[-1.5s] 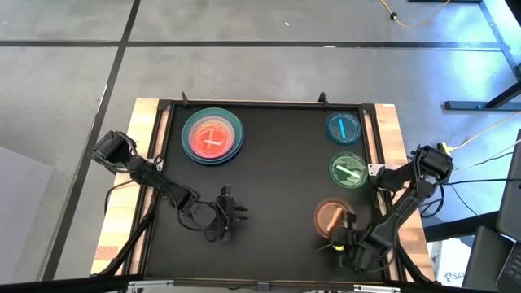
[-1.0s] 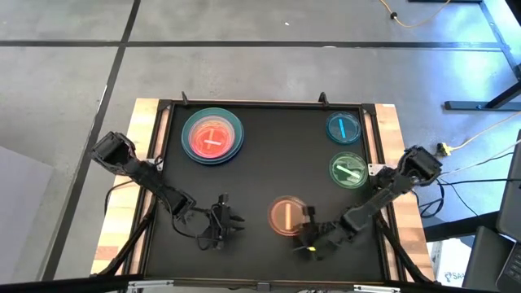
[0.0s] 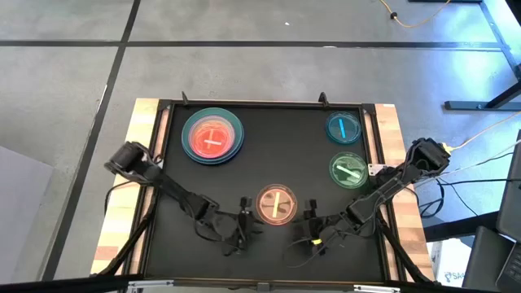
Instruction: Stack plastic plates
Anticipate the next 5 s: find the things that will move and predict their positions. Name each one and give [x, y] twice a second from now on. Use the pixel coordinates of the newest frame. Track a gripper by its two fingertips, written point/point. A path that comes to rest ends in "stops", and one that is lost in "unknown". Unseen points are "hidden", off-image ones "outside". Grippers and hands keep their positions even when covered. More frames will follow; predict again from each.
orange translucent plate: [277, 204] [277, 204] [277, 204] [275, 203] [273, 201] [258, 187] [224, 149] [214, 139] stops
left gripper: [264, 223]/[263, 232] [269, 218]/[267, 226] [275, 213]/[272, 220] [272, 217]/[270, 220] [271, 215]/[269, 217] [257, 202]/[256, 205] [230, 164]/[228, 166] [221, 153]/[220, 156] [224, 159]/[223, 164] [246, 192]/[246, 201] [248, 193]/[248, 202]
right gripper: [291, 221]/[294, 230] [299, 223]/[301, 234] [307, 224]/[308, 238] [307, 221]/[309, 238] [307, 220]/[309, 237] [307, 219]/[309, 236] [307, 217]/[309, 235] [306, 208]/[305, 229] [311, 194]/[307, 215] [336, 170]/[333, 180] [333, 172]/[332, 176]

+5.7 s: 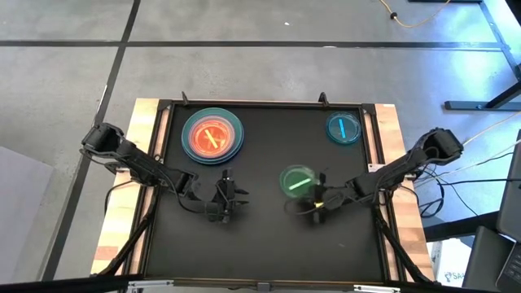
green translucent plate: [299, 182] [292, 192] [286, 199] [283, 196] [281, 193] [269, 194] [250, 171] [217, 138] [212, 136] stops
left gripper: [249, 193]/[249, 202] [264, 199]/[262, 206] [275, 203]/[273, 210] [275, 203]/[273, 208] [274, 203]/[273, 206] [263, 204]/[261, 207] [246, 186]/[244, 189] [222, 151]/[221, 154] [218, 146]/[217, 150] [234, 149]/[233, 159] [247, 162]/[247, 172]
right gripper: [298, 195]/[299, 197] [298, 203]/[298, 207] [298, 210]/[299, 216] [298, 214]/[302, 222] [297, 217]/[304, 227] [296, 218]/[304, 228] [296, 212]/[304, 225] [296, 203]/[300, 220] [291, 190]/[291, 208] [300, 173]/[299, 188] [317, 148]/[314, 162]

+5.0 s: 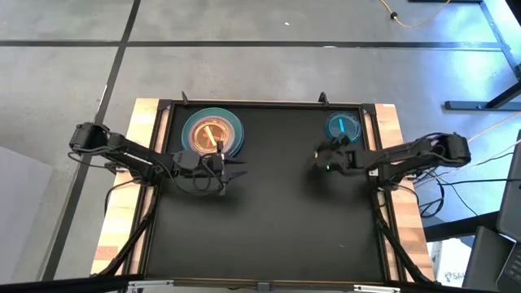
small blue translucent plate: [343, 128] [343, 128] [340, 131] [322, 149] [294, 176] [288, 184] [287, 188] [282, 181] [255, 155] [215, 134] [213, 135]
left gripper: [247, 162]/[247, 172] [247, 161]/[247, 171] [247, 160]/[247, 170] [248, 161]/[249, 171] [250, 163]/[250, 172] [263, 177]/[262, 184] [278, 194]/[277, 197] [277, 193]/[275, 195] [252, 169]/[250, 172] [218, 146]/[217, 149] [223, 150]/[221, 155]
right gripper: [317, 148]/[314, 162] [326, 137]/[325, 145] [327, 135]/[326, 140] [314, 156]/[314, 160] [295, 188]/[295, 191] [292, 200]/[293, 205] [293, 207]/[296, 215] [291, 208]/[296, 218] [296, 207]/[299, 229] [294, 195]/[291, 212] [288, 184]/[287, 195]

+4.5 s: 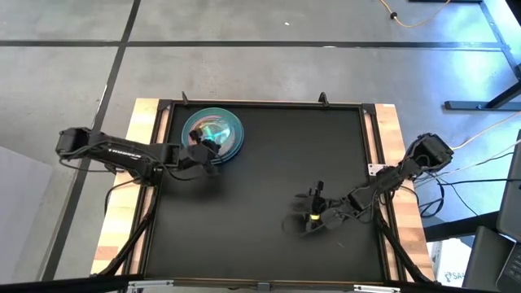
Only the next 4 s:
left gripper: [218, 146]/[217, 149] [223, 150]/[221, 155] [229, 154]/[225, 161] [221, 155]/[219, 161] [214, 157]/[213, 160] [207, 158]/[207, 160] stops
right gripper: [294, 195]/[291, 212] [288, 184]/[287, 195] [282, 173]/[283, 178] [298, 168]/[298, 171] [313, 162]/[313, 164] [325, 158]/[325, 159] stops

